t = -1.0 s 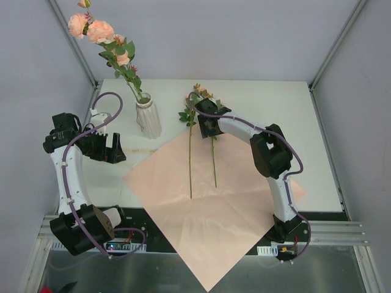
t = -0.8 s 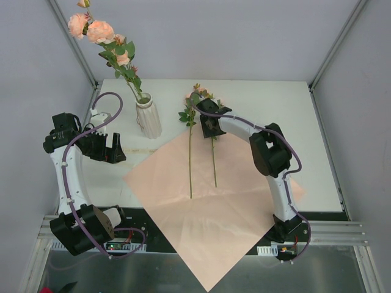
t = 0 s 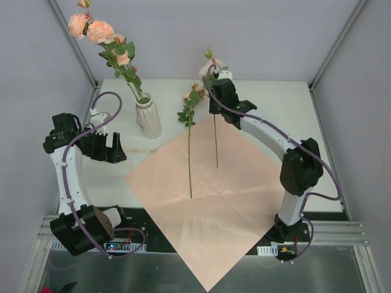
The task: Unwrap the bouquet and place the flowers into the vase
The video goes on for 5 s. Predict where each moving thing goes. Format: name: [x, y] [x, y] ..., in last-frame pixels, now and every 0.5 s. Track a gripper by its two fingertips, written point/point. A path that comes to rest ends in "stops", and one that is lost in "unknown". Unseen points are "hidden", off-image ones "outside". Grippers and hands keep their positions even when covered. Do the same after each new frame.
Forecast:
pale pink flower stem: [214, 98] [176, 49] [149, 37] [145, 51] [142, 66] [140, 78] stops
long peach flower stem: [191, 131] [191, 131] [191, 131] [191, 131] [191, 131] [191, 131] [191, 131] [191, 131] [191, 131] [192, 121] [191, 86]
robot's right gripper: [212, 105]/[213, 105] [161, 55]/[162, 55] [143, 40]/[143, 39] [136, 59]/[137, 59] [133, 92]/[144, 84] [171, 95]/[187, 89] [187, 129]/[199, 125] [189, 133]/[199, 130] [188, 132]/[192, 131] [191, 131]/[191, 131] [192, 92]/[192, 92]

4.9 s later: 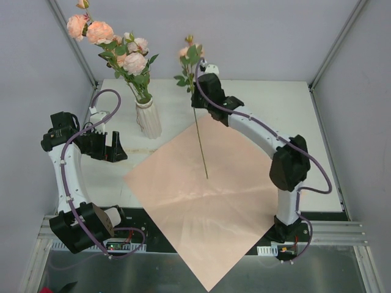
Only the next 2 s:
long peach flower stem: [194, 95] [169, 36] [143, 25] [136, 40] [126, 60]
robot's right gripper: [193, 98]/[193, 98] [164, 31]/[164, 31] [142, 26]/[143, 26] [136, 50]/[136, 50] [133, 104]/[150, 89]

